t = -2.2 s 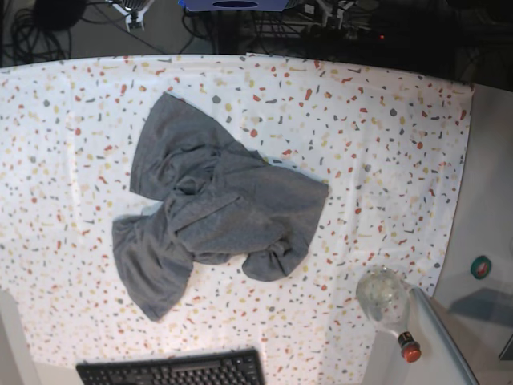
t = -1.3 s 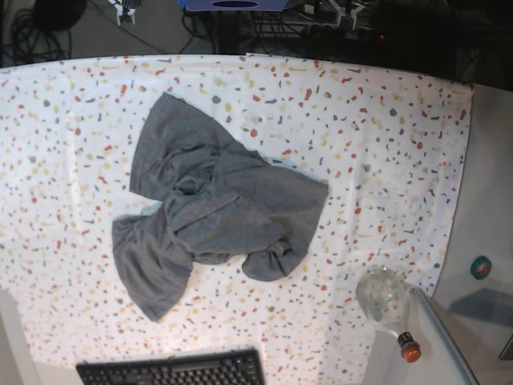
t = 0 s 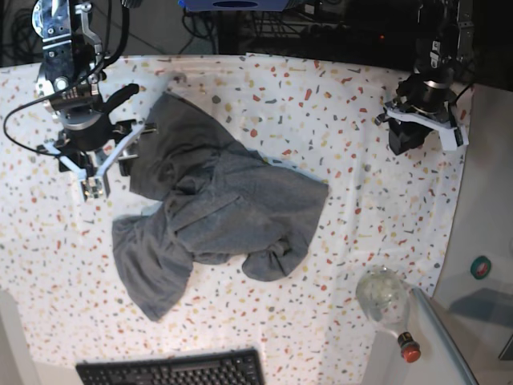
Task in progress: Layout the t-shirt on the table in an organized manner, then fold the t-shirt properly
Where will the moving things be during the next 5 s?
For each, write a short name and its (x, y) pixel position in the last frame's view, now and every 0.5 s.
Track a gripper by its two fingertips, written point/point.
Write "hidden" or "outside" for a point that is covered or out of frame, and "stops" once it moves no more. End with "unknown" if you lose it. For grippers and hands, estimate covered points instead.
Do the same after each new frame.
grey t-shirt: (210, 207) (210, 207) (210, 207) (210, 207) (220, 207) (247, 198) (265, 183) (266, 181) (266, 181) (268, 183) (272, 186)
robot's left gripper: (409, 146)/(396, 151) (358, 202)/(344, 207) (343, 198)/(332, 201) (350, 188)/(322, 197) (315, 196)/(289, 202) (382, 163)/(380, 163) (378, 111)/(375, 112) stops
robot's right gripper: (123, 178)/(96, 181) (145, 188)/(116, 192) (146, 181)/(118, 185) (147, 175)/(119, 179) (147, 175)/(119, 179) (148, 200)/(121, 204) (189, 255)/(163, 262) (312, 183)/(296, 208) (307, 205)/(287, 235) (311, 208)/(289, 235) (304, 205)/(296, 215)

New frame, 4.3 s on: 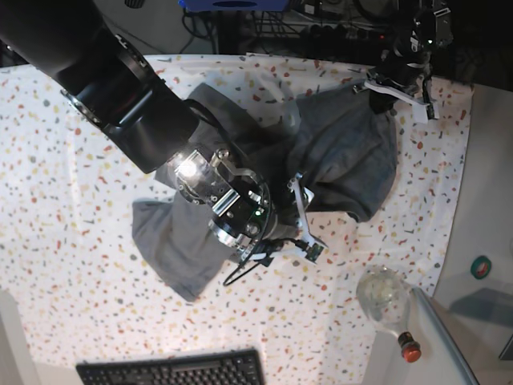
grey t-shirt: (266, 181) (270, 185) (275, 188) (279, 210) (271, 222) (266, 220) (267, 221) (267, 221) (267, 221) (271, 221) (292, 215)
robot's left gripper: (378, 109)/(376, 109) (377, 111)/(376, 111) (380, 112)/(378, 113) (449, 204)/(446, 204) (343, 320)/(340, 320) (279, 338)/(273, 337) (377, 324)/(377, 324) (462, 113)/(462, 114) (488, 88)/(488, 89) (488, 95)/(488, 95) outside
robot's right gripper: (302, 212)/(281, 240) (307, 206)/(294, 222) (307, 218)/(306, 219) (187, 286)/(186, 287) (108, 267)/(108, 268) (148, 212)/(147, 212) (171, 253)/(141, 260) (199, 249)/(168, 254) (204, 266)/(172, 269) (190, 235)/(189, 235) (311, 169)/(310, 169)

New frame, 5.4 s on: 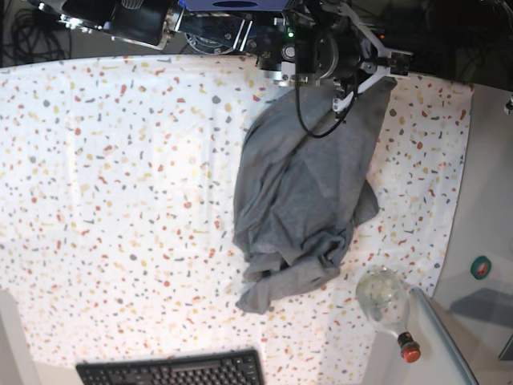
grey t-shirt: (306, 193) (308, 185) (309, 177) (318, 171) (330, 167) (331, 166) (328, 169) (281, 191) (233, 221) (201, 247) (196, 248)
robot's left gripper: outside (448, 118)/(418, 131) (359, 119)/(344, 123) (401, 107)/(400, 108) (400, 110)/(398, 110) (400, 110)/(398, 110) (421, 129)/(419, 129) (440, 223)/(438, 223) (378, 344)/(377, 344) (324, 373)/(322, 373) (373, 337)/(326, 350)
robot's right gripper: (383, 63)/(382, 67) (328, 180)/(306, 209) (220, 259)/(192, 268) (265, 264)/(240, 265) (282, 264)/(258, 259) (275, 246)/(251, 242) (223, 263)/(222, 262) (131, 240)/(130, 240) (47, 277)/(46, 277) (15, 293)/(14, 293) (1, 275)/outside

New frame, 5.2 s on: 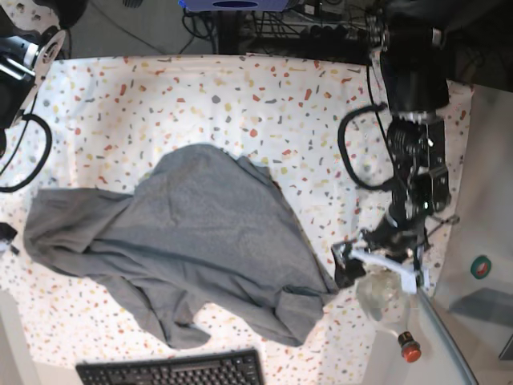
grey t-shirt: (195, 246) (195, 246) (195, 245) (194, 242) (194, 241) (197, 244) (201, 242) (202, 242) (202, 242) (203, 241) (207, 234)
robot's left gripper: (387, 274)/(344, 290) (320, 223)/(297, 227) (334, 173)/(319, 177) (290, 187)/(262, 193) (327, 193)/(326, 193) (254, 213)/(252, 213) (294, 214)/(249, 212) (333, 169)/(300, 182) (310, 186)/(287, 195) (302, 182)/(301, 182) (347, 180)/(346, 180)
robot's right gripper: outside (33, 214)/(15, 197) (60, 218)/(48, 208) (60, 202)/(59, 201) (42, 175)/(40, 174) (58, 225)/(56, 225) (64, 209)/(61, 209) (64, 205)/(62, 205) (63, 205)/(61, 205) (63, 208)/(61, 208) (57, 188)/(55, 188)

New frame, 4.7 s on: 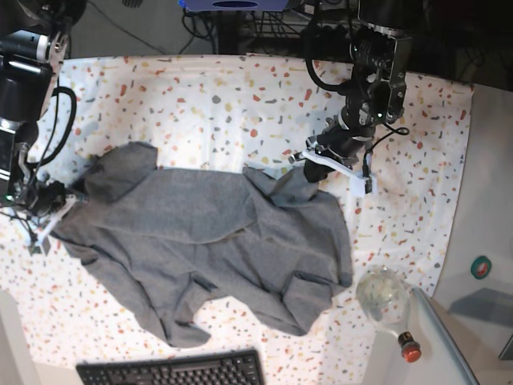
grey t-shirt: (204, 240) (208, 229) (223, 227) (221, 229) (218, 227) (216, 226) (216, 226) (215, 218) (213, 212) stops
robot's left gripper: (311, 179)/(310, 180) (352, 187)/(351, 187) (362, 184)/(361, 184) (368, 178)/(367, 178) (366, 178)/(364, 179) (367, 177)/(365, 177) (367, 177)/(366, 178) (363, 158)/(361, 159) (364, 161)/(363, 161) stops
robot's right gripper: (63, 214)/(61, 214) (43, 204)/(41, 204) (96, 244)/(94, 244) (71, 253)/(47, 247) (74, 194)/(65, 191) (89, 146)/(81, 145) (103, 192)/(75, 188) (94, 142)/(93, 142) (117, 117)/(106, 116) (77, 153)/(56, 148) (64, 150)/(44, 143)

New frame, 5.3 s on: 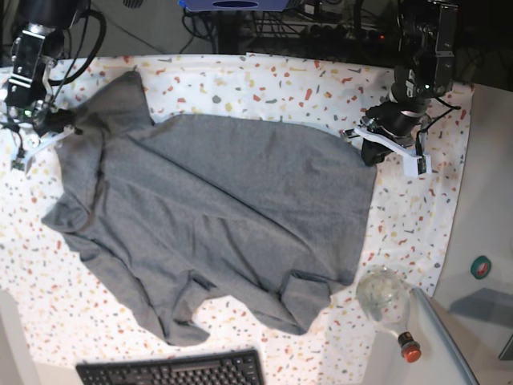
grey t-shirt: (210, 209) (210, 208) (209, 208) (209, 208) (200, 202) (172, 259) (143, 321) (125, 349) (146, 259) (154, 240) (160, 231)
robot's left gripper: (368, 161)/(367, 161) (368, 161)/(367, 161) (368, 162)/(367, 163) (369, 154)/(367, 155) (370, 156)/(369, 157) (338, 238)/(337, 238) outside outside (314, 169)/(313, 169) (324, 149)/(322, 149) (330, 130)/(328, 130)
robot's right gripper: (53, 140)/(33, 131) (43, 163)/(23, 151) (67, 136)/(45, 131) (65, 130)/(64, 130) (30, 123)/(28, 123) (37, 176)/(35, 175) outside outside outside outside (16, 121)/(15, 121)

